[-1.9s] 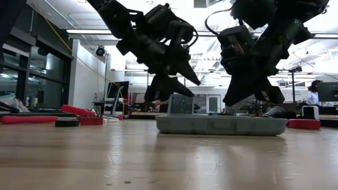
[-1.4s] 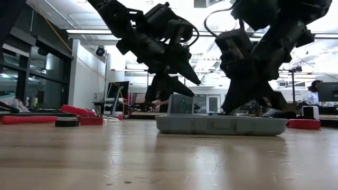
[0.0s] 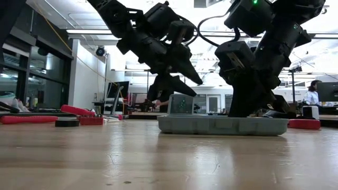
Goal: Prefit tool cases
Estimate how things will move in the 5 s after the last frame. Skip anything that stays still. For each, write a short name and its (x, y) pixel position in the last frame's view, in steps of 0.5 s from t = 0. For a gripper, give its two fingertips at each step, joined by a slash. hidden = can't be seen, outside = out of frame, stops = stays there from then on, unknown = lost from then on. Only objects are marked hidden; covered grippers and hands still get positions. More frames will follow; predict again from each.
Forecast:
robot's left gripper: (195, 93)/(200, 83) (196, 95)/(202, 84) (201, 113)/(210, 100) (199, 117)/(210, 103) (200, 126)/(212, 112) (200, 125)/(211, 111) (198, 123)/(205, 110) (212, 107)/(217, 93) (212, 105)/(217, 91) (210, 106)/(215, 93) (206, 107)/(211, 94)
robot's right gripper: (232, 124)/(232, 124) (233, 124)/(233, 124) (233, 125)/(233, 125) (229, 123)/(229, 123) (223, 127)/(223, 127) (220, 124)/(220, 124) (222, 126)/(222, 126) (223, 126)/(223, 126) (224, 114)/(224, 114) (226, 108)/(226, 108) (218, 103)/(218, 103)

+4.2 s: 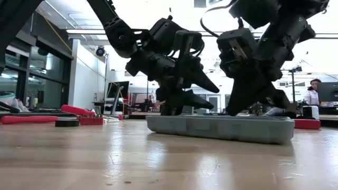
gray plastic tool case: (220, 129) (220, 129) (221, 129) (223, 129) (226, 129) (226, 129) (226, 129) (232, 130) (234, 130) stops
red bit holder: hidden hidden hidden hidden (211, 117) (211, 117) (211, 117) (213, 117) (212, 113) (214, 105) (216, 91)
robot's left gripper: (212, 105)/(217, 91) (209, 106)/(214, 93) (205, 106)/(209, 93) (203, 107)/(207, 94) (203, 107)/(207, 94) (204, 110)/(207, 97) (204, 120)/(209, 106) (213, 119)/(218, 105) (211, 114)/(212, 106) (212, 112)/(213, 110) (214, 80)/(214, 79)
robot's right gripper: (230, 114)/(230, 114) (222, 106)/(222, 106) (220, 111)/(220, 111) (222, 112)/(222, 112) (221, 127)/(221, 127) (225, 132)/(225, 132) (224, 131)/(224, 131) (226, 133)/(226, 133) (226, 134)/(226, 134) (227, 130)/(227, 130) (245, 107)/(245, 107)

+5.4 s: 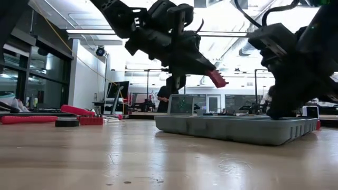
gray plastic tool case: (236, 129) (220, 126) (212, 124) (211, 124) (212, 124) (214, 125) (216, 126) (216, 126) (219, 126) (222, 126) (226, 126)
red bit holder: (215, 77) (221, 84) (216, 87) (208, 102) (206, 109) (206, 113) (209, 113) (210, 112) (212, 113) (215, 114) (218, 116)
robot's left gripper: (212, 69)/(212, 68) (221, 71)/(222, 69) (211, 79)/(211, 77) (202, 97)/(202, 96) (200, 101)/(201, 100) (202, 106)/(203, 105) (205, 107)/(205, 106) (205, 106)/(206, 105) (205, 106)/(206, 105) (213, 113)/(214, 112) (212, 115)/(213, 114)
robot's right gripper: (272, 118)/(272, 118) (258, 123)/(258, 123) (240, 111)/(240, 111) (242, 107)/(242, 107) (241, 106)/(242, 106) (237, 103)/(237, 103) (237, 109)/(237, 109) (250, 107)/(250, 107) (243, 123)/(243, 123) (241, 122)/(241, 122) (237, 120)/(237, 120)

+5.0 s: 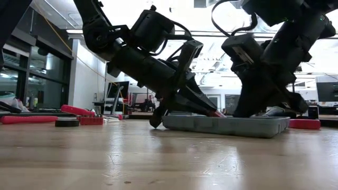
robot's left gripper: (212, 115)/(213, 114) (212, 115)/(213, 114) (211, 115)/(212, 114) (210, 115)/(211, 114) (208, 112)/(208, 111) (211, 119)/(211, 118) (209, 123)/(209, 123) (207, 135)/(207, 134) (207, 135)/(208, 133) (207, 124)/(211, 118) (207, 111)/(208, 109)
robot's right gripper: (237, 120)/(237, 120) (247, 112)/(247, 112) (256, 125)/(256, 125) (251, 125)/(251, 125) (251, 126)/(251, 126) (251, 126)/(251, 126) (230, 120)/(230, 120) (225, 115)/(225, 115) (233, 129)/(233, 129) (238, 134)/(238, 134) (239, 135)/(239, 135)

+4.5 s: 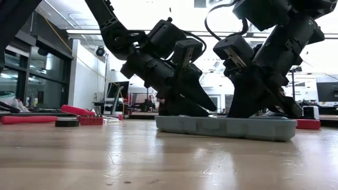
gray plastic tool case: (226, 128) (226, 128) (227, 128) (228, 128) (229, 128) (230, 129) (230, 129) (241, 129) (264, 130) stops
robot's left gripper: (207, 124)/(211, 118) (207, 111)/(208, 109) (212, 111)/(212, 111) (213, 120)/(213, 120) (206, 145)/(206, 145) (216, 104)/(216, 104) (185, 86)/(185, 86) (169, 133)/(169, 133) (174, 135)/(174, 135) (175, 132)/(175, 132) (177, 131)/(177, 131)
robot's right gripper: (238, 134)/(238, 134) (239, 135)/(239, 135) (239, 135)/(239, 135) (240, 135)/(240, 135) (239, 130)/(239, 130) (223, 97)/(223, 97) (301, 99)/(301, 99) (317, 119)/(317, 119) (254, 99)/(254, 99) (306, 81)/(306, 81) (313, 134)/(313, 134)

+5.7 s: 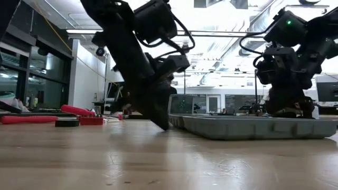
gray plastic tool case: (252, 127) (245, 127) (237, 128) stops
red bit holder: (91, 120) (91, 120) (91, 120) (91, 120) (91, 120) (91, 120) (91, 120) (92, 120) (93, 120) (105, 106) (145, 51)
robot's left gripper: (166, 129)/(166, 129) (142, 85)/(142, 85) (107, 75)/(107, 75) (109, 87)/(111, 86) (96, 91)/(100, 89) (93, 108)/(98, 105) (86, 114)/(90, 113) (88, 118)/(91, 118) (87, 124)/(90, 124) (94, 121)/(94, 121) (143, 48)/(143, 47)
robot's right gripper: (268, 113)/(268, 113) (289, 124)/(289, 124) (267, 116)/(267, 116) (249, 65)/(249, 65) (252, 77)/(252, 77) (254, 86)/(254, 86) (254, 88)/(254, 88) (256, 89)/(256, 89) stops

